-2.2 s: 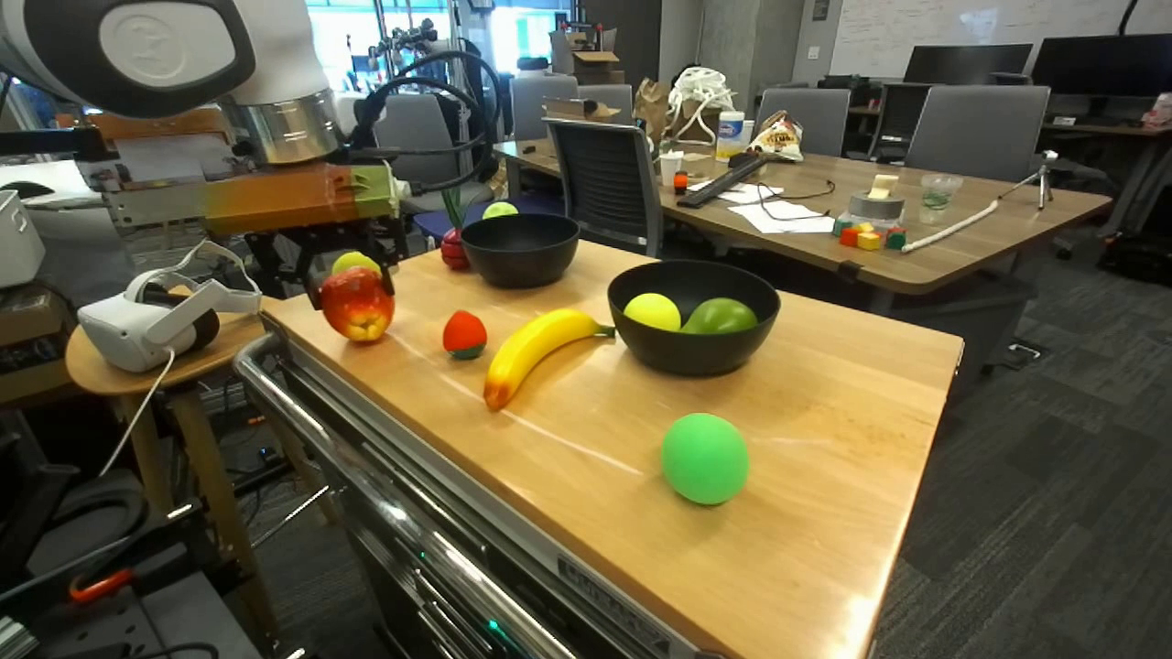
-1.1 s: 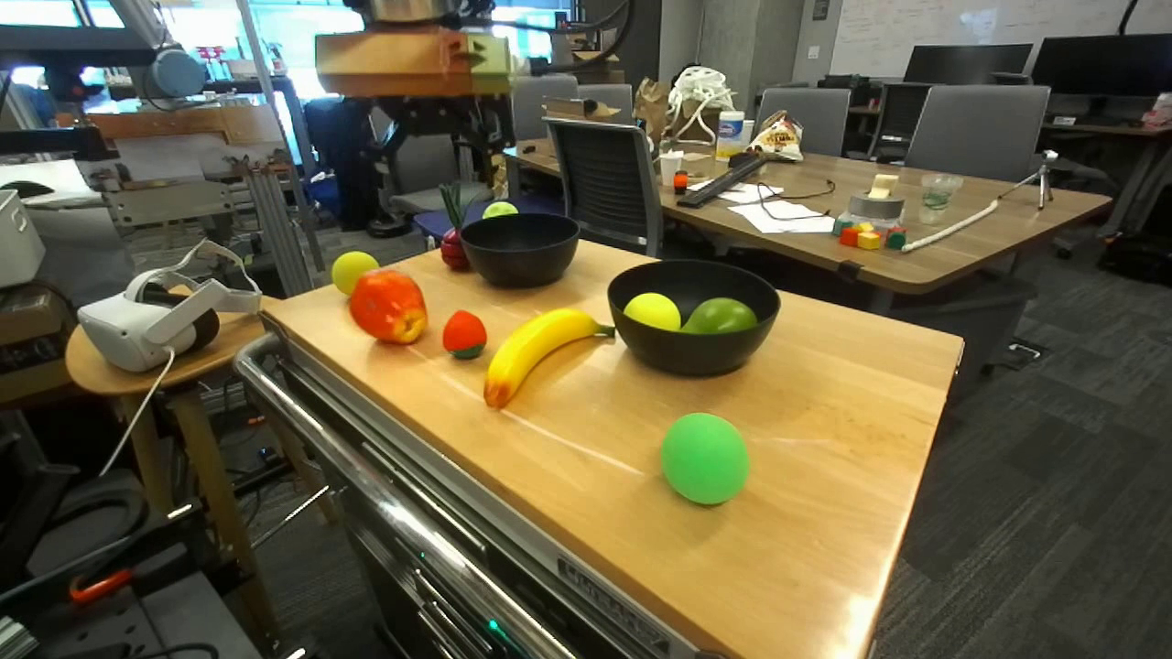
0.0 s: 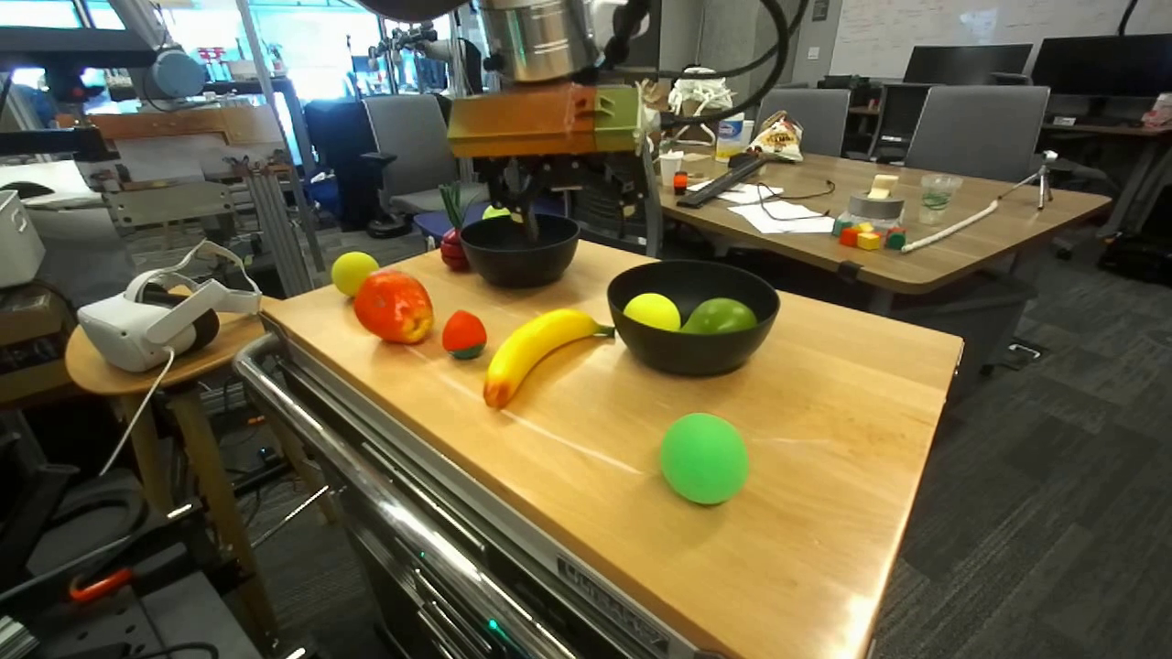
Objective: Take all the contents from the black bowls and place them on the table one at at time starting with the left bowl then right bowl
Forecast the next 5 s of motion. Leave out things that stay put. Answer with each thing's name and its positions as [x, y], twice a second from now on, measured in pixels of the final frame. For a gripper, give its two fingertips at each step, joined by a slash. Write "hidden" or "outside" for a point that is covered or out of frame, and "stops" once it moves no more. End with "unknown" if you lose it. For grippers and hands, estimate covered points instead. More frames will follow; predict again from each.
yellow ball: [652, 318] [652, 318] [652, 318] [653, 319] [653, 320] [654, 320] [650, 318] [665, 307] [674, 300] [682, 300] [694, 302]
gripper: [616, 234]/[535, 240] [736, 215]/[644, 231] [720, 274]/[662, 278] [713, 295]/[646, 296] [687, 306]/[642, 305] [673, 313]/[668, 313] [692, 313]/[661, 310] [713, 299]/[636, 290] [703, 298]/[623, 286] [735, 289]/[651, 294] [731, 290]/[651, 304]

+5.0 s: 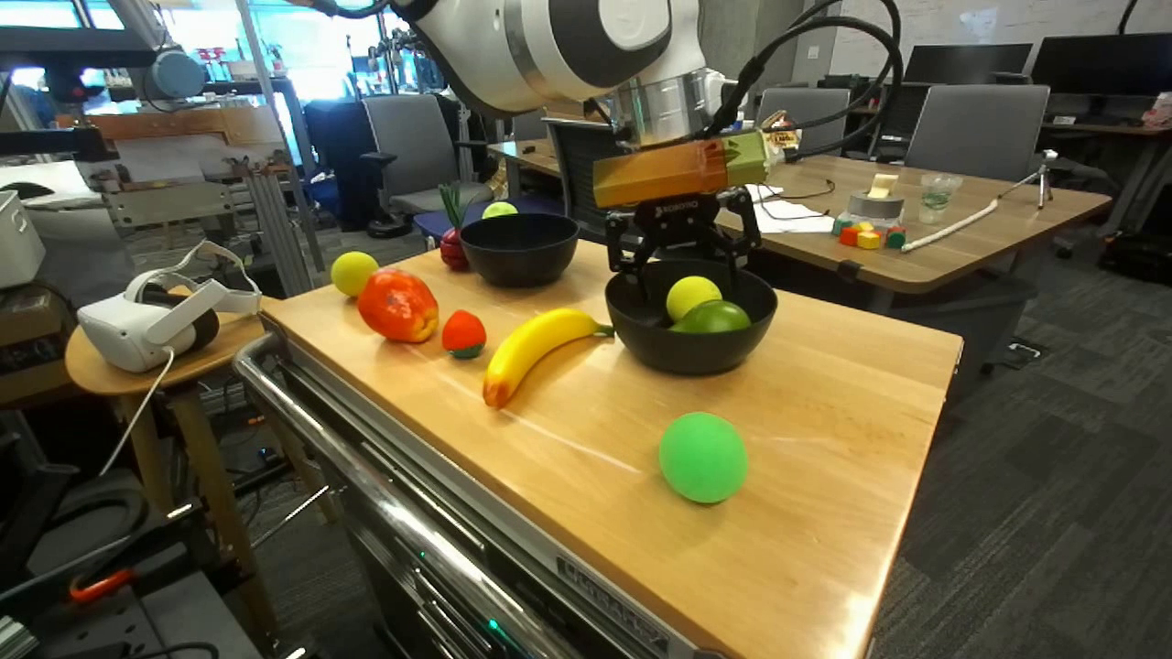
yellow ball: [694, 302] [685, 299] [689, 275] [665, 194] [614, 213] [566, 233] [566, 267] [568, 286] [578, 275] stops
gripper: [731, 290]/[651, 304] [715, 317]/[662, 325] [719, 297]/[678, 305] [687, 196]/[647, 208] [595, 195]/[560, 203] [588, 246]/[552, 253] [587, 284]/[548, 289] [603, 292]/[540, 298] [648, 197]/[568, 216] [712, 200]/[624, 221] [738, 263]/[653, 281]

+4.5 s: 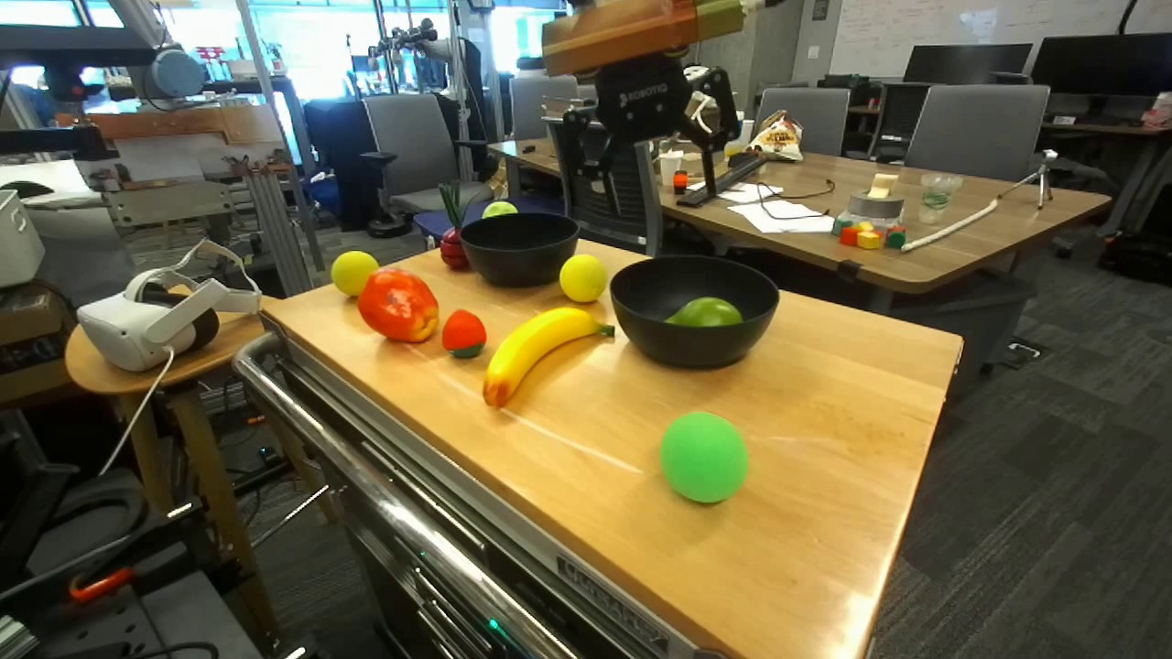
dark green lime: [705, 328] [705, 328] [705, 328] [705, 328] [701, 328] [685, 326] [663, 324] [661, 322] [660, 322] [661, 320] [677, 320]
gripper: [709, 196]/[621, 217] [737, 260]/[651, 278] [748, 294]/[660, 309] [742, 320]/[656, 332] [741, 317]/[679, 327] [726, 322]/[698, 324] [704, 279]/[635, 296] [692, 250]/[619, 275] [715, 253]/[655, 286] [725, 280]/[657, 310] [737, 307]/[663, 331]

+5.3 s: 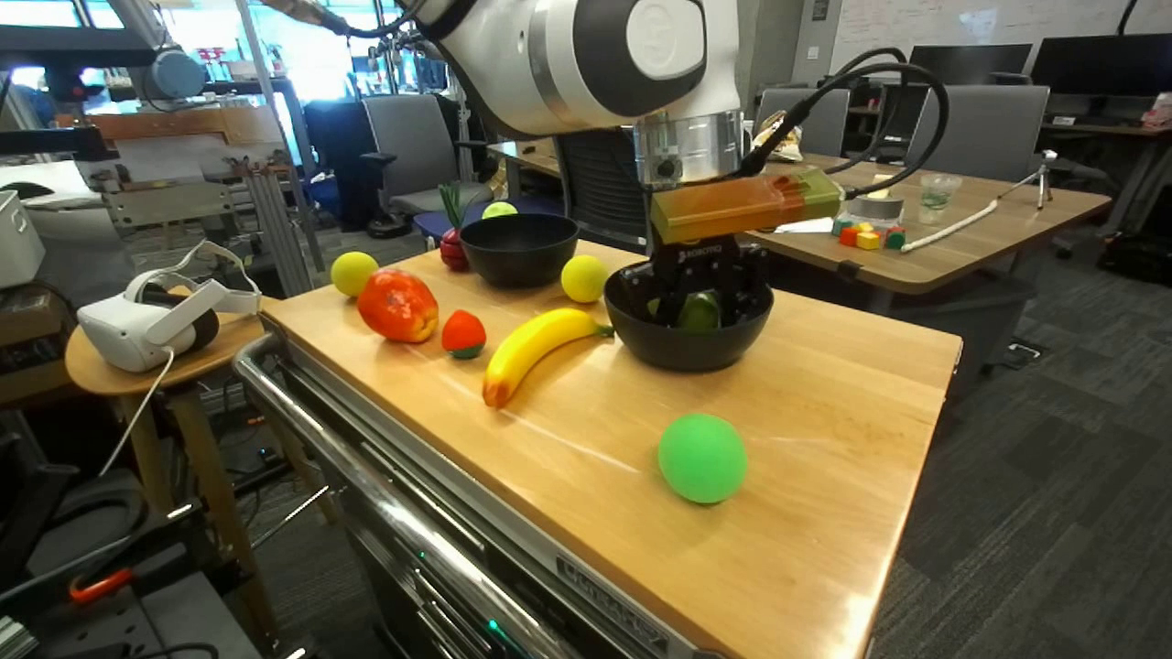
dark green lime: [690, 322] [687, 316] [683, 303] [690, 259] [654, 196] [574, 255] [555, 357] [566, 391] [570, 392] stops
gripper: [729, 350]/[674, 364] [716, 340]/[657, 355] [704, 330]/[654, 344] [725, 290]/[674, 306] [714, 201]/[642, 213] [599, 308]/[526, 302] [598, 397]/[535, 390] [612, 419]/[532, 414] [634, 341]/[537, 345] [632, 285]/[529, 297] [634, 289]/[531, 300]

